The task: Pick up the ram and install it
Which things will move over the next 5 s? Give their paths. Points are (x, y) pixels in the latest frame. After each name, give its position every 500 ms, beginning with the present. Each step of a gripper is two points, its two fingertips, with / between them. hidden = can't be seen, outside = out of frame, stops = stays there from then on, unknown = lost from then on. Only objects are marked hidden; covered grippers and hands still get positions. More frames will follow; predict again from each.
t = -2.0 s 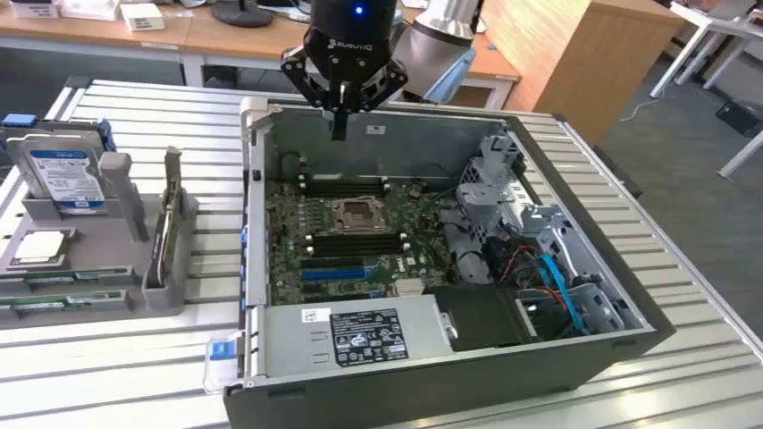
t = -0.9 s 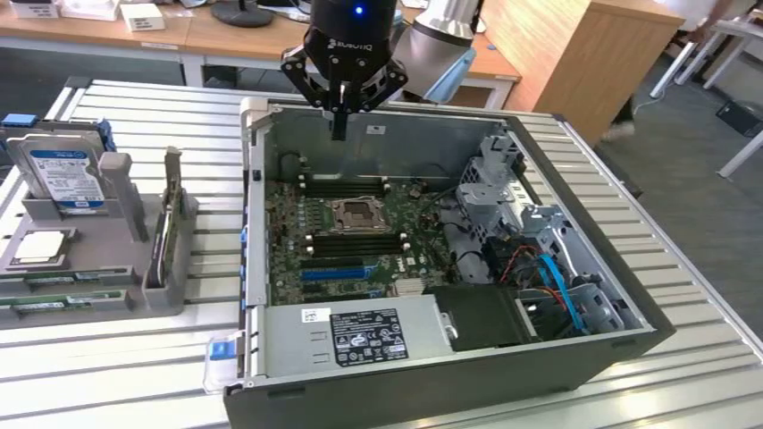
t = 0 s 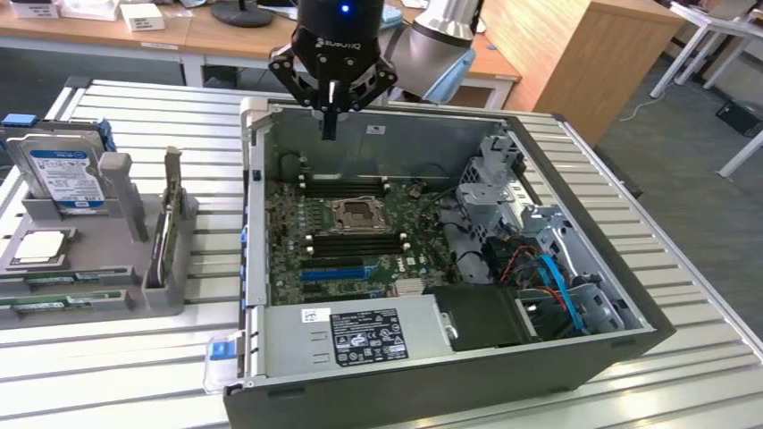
black Robotiq gripper: (325, 138)/(333, 138) (314, 137)/(321, 137) (302, 137)/(309, 137) (291, 137)/(298, 137) (280, 137)/(287, 137) (267, 137)/(275, 137) (253, 137)/(261, 137) (240, 137)/(248, 137) (226, 137)/(233, 137) (212, 137)/(219, 137) (197, 137)/(204, 137)

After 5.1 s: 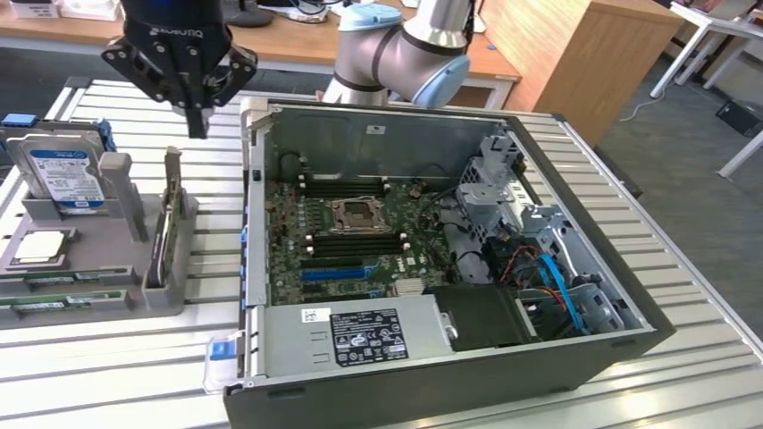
black Robotiq gripper: (194, 137)/(202, 137) (179, 137)/(186, 137) (164, 137)/(171, 137) (149, 137)/(156, 137) (137, 137)/(145, 137) (127, 138)/(134, 138) (113, 139)/(120, 139) (98, 139)/(106, 139) (85, 140)/(92, 140) (72, 141)/(80, 141) (59, 142)/(67, 142)

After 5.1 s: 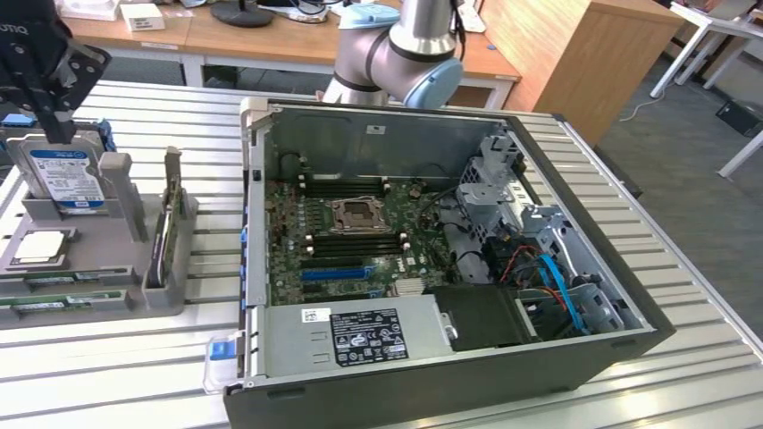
black Robotiq gripper: (56, 142)/(64, 142) (49, 142)/(57, 142) (42, 143)/(50, 143) (40, 145)/(48, 145) (39, 148)/(47, 148) (37, 150)/(45, 150) (33, 156)/(42, 156) (30, 162)/(39, 162) (27, 168)/(36, 168) stops

